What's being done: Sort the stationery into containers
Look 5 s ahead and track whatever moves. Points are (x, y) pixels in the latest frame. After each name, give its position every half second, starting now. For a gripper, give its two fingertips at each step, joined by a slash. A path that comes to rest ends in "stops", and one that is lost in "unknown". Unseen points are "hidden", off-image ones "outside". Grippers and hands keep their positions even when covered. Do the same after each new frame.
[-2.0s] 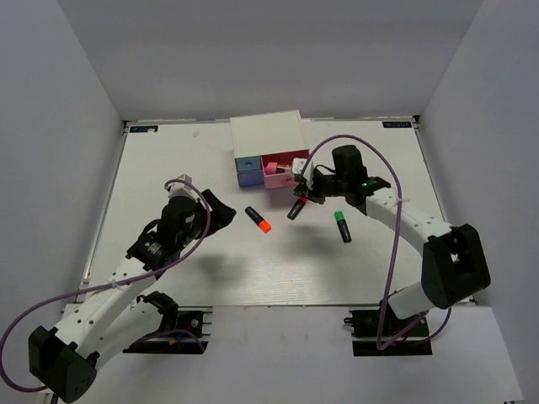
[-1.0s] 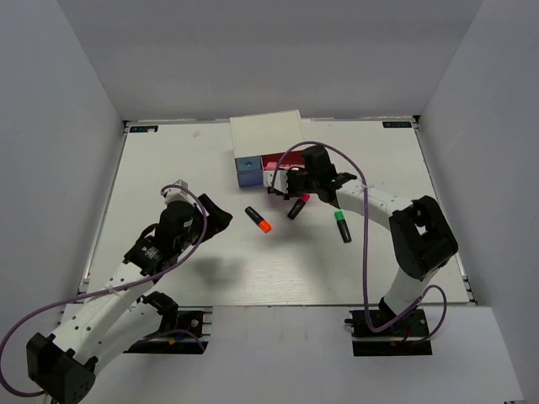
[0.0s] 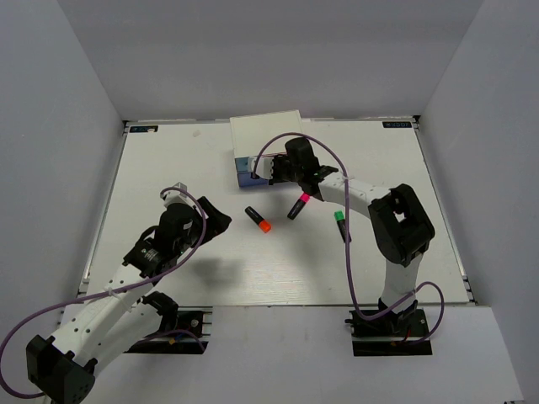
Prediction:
robot's left gripper: (210, 228)/(229, 218) (210, 228)/(229, 218) (222, 225)/(240, 215) (245, 210)/(251, 204) (264, 193)/(272, 185) (266, 190)/(274, 181) (259, 198)/(270, 187) (256, 196)/(266, 185) (254, 188)/(258, 184) (256, 187)/(260, 181) (258, 188)/(263, 181)
robot's right gripper: (270, 166)/(270, 164) (270, 165)/(270, 163) (275, 166)/(275, 164) (312, 153)/(312, 153) (324, 159)/(325, 159) (316, 149)/(316, 149) (309, 149)/(309, 149) (302, 155)/(302, 155) (303, 166)/(308, 162) (307, 168)/(312, 164) (308, 169)/(313, 166)

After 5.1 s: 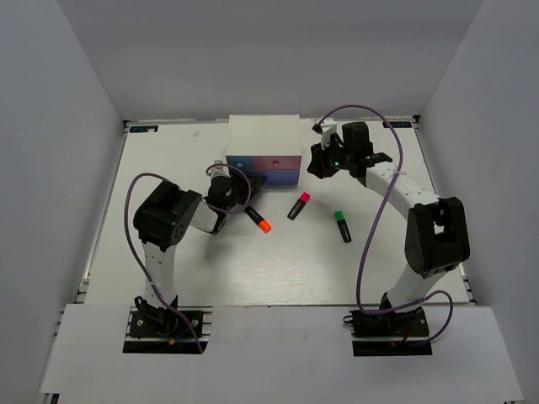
robot's left gripper: (259, 186)/(264, 179) (263, 181)/(267, 175) (264, 179)/(267, 176) (264, 185)/(266, 182) (263, 197)/(266, 194) (263, 201)/(274, 190) (256, 202)/(269, 192) (223, 235)/(238, 221) (209, 247)/(226, 232) stops
robot's right gripper: (308, 169)/(313, 166) (309, 171)/(314, 167) (309, 169)/(314, 166) (309, 170)/(315, 165) (309, 169)/(316, 164) (310, 178)/(318, 169) (312, 209)/(314, 196) (311, 228)/(305, 210) (295, 219)/(289, 210) (301, 219)/(294, 210) (300, 214)/(291, 205)

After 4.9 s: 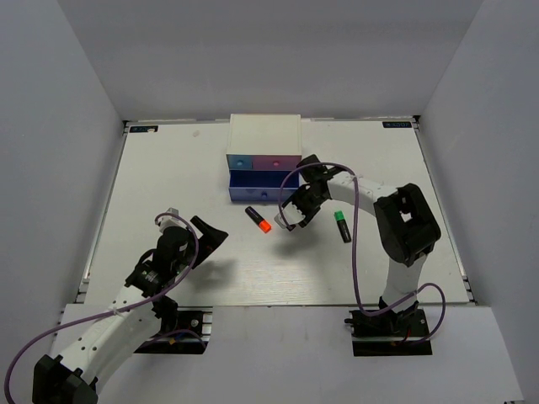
pink-capped black highlighter: hidden hidden hidden hidden hidden (294, 182) (280, 176) (277, 171) hidden hidden hidden
robot's left gripper: (209, 248)/(225, 234) (209, 248)/(225, 234) (208, 248)/(225, 234) (208, 248)/(225, 234) (211, 248)/(228, 234) (223, 246)/(239, 233) (228, 238)/(244, 224) (233, 234)/(247, 220) (238, 233)/(252, 220) (244, 230)/(257, 218) (252, 226)/(263, 218)
robot's right gripper: (300, 214)/(292, 205) (300, 216)/(291, 207) (304, 226)/(297, 220) (314, 231)/(300, 219) (311, 229)/(306, 225) (280, 182)/(278, 176) (263, 179)/(263, 173) (263, 174)/(263, 166) (265, 182)/(265, 172) (274, 173)/(276, 160) (308, 175)/(308, 175)

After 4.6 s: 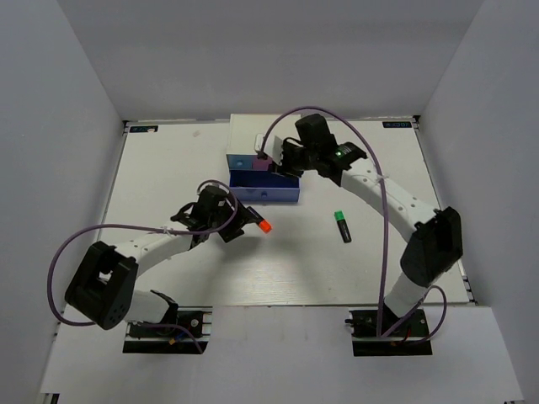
orange-capped black highlighter: (258, 219) (258, 219) (258, 219) (257, 219) (255, 222) (256, 218) (268, 201) (280, 183) (279, 178) hidden (277, 181)
robot's left gripper: (244, 231)/(257, 219) (253, 226)/(263, 218) (253, 232)/(267, 224) (254, 233)/(269, 224) (255, 232)/(261, 228) (253, 236)/(260, 232) (274, 204)/(280, 200) (286, 184)/(290, 178) (285, 179)/(288, 172) (281, 183)/(288, 170) (282, 186)/(289, 173)
robot's right gripper: (276, 171)/(277, 160) (310, 175)/(310, 175) (324, 182)/(325, 182) (331, 186)/(332, 185) (334, 188)/(335, 187) (326, 205)/(332, 196) (327, 209)/(333, 200) (331, 212)/(337, 204) (333, 211)/(340, 202) (334, 218)/(346, 202) (341, 224)/(352, 215)

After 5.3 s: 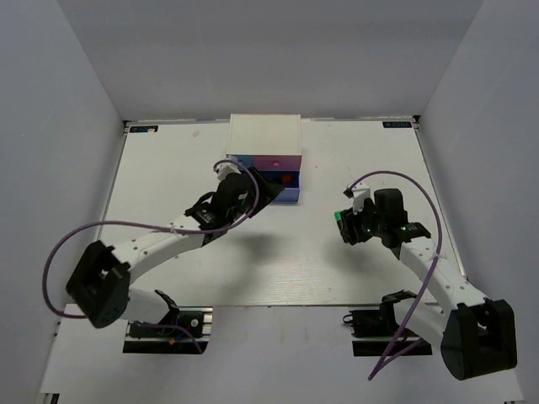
green-capped black highlighter: (343, 226) (343, 226) (344, 226) (342, 223) (317, 180) (274, 173) (270, 175) (275, 184) hidden hidden hidden
robot's left gripper: (266, 199)/(281, 187) (238, 230)/(255, 220) (234, 235)/(252, 225) (231, 238)/(249, 228) (229, 242)/(247, 232) (229, 242)/(247, 232) (226, 241)/(245, 232) (224, 242)/(243, 233) (223, 244)/(242, 234) (221, 245)/(242, 235) (218, 246)/(240, 236)
robot's right gripper: (341, 233)/(353, 226) (340, 234)/(355, 227) (340, 226)/(350, 222) (341, 227)/(346, 224) (315, 182)/(318, 176) (273, 176)/(274, 168) (270, 179)/(271, 169) (267, 177)/(267, 177) (269, 196)/(269, 196) (269, 193)/(269, 193) (271, 177)/(271, 177)

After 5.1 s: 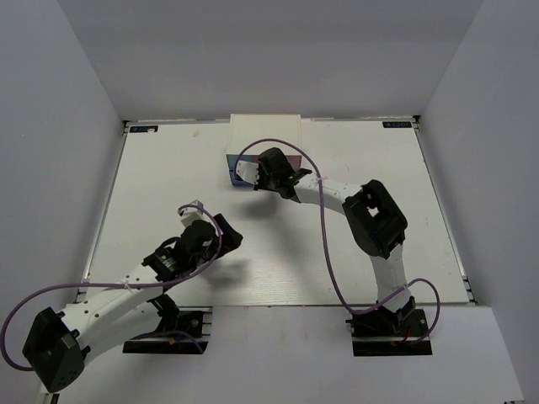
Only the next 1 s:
robot's right gripper: (271, 176)/(271, 176) (270, 178)/(270, 178) (271, 187)/(283, 162)

